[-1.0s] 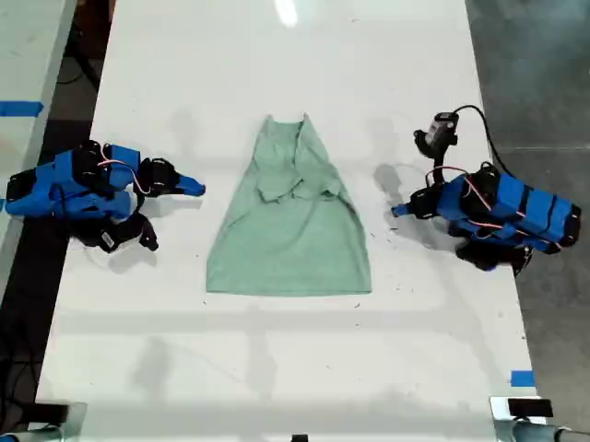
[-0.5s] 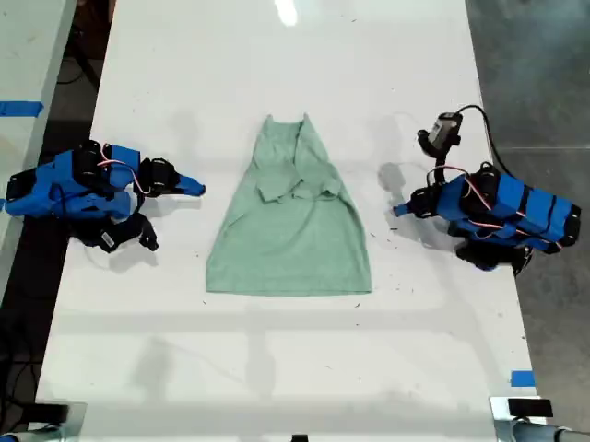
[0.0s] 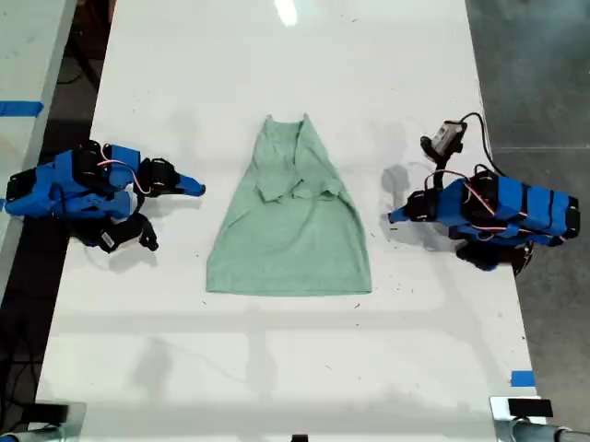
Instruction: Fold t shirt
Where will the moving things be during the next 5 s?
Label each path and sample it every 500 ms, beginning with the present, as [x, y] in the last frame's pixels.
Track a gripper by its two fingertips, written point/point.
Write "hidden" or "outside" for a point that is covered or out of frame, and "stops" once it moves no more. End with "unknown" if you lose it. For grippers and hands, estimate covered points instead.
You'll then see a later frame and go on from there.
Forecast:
light green t-shirt: [289, 222] [290, 222] [291, 223] [295, 223] [301, 225] [292, 224] stops
robot's right gripper: [391, 217]/[392, 217] [398, 208]/[402, 209] [372, 240]/[391, 239] [371, 243]/[378, 242] [364, 233]/[366, 232] [323, 246]/[324, 246] [312, 257]/[330, 249] [329, 228]/[342, 224] [383, 213]/[385, 213] [389, 212]/[391, 212] [391, 213]/[392, 213]

